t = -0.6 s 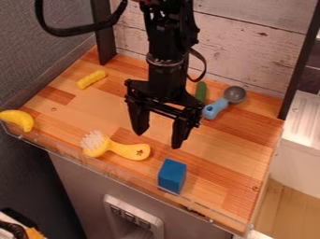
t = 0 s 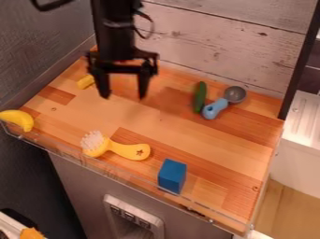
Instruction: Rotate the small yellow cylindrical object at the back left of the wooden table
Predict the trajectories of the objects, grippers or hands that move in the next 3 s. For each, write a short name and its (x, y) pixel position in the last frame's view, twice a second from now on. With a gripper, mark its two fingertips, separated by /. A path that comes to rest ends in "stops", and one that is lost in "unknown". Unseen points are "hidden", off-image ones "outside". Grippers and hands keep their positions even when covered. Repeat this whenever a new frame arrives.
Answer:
black robot gripper: (106, 97)/(142, 98) (99, 83)/(132, 85) (92, 69)/(122, 72) (91, 67)/(119, 70) (93, 75)/(121, 76) (94, 78)/(119, 79) (101, 81)/(110, 81)

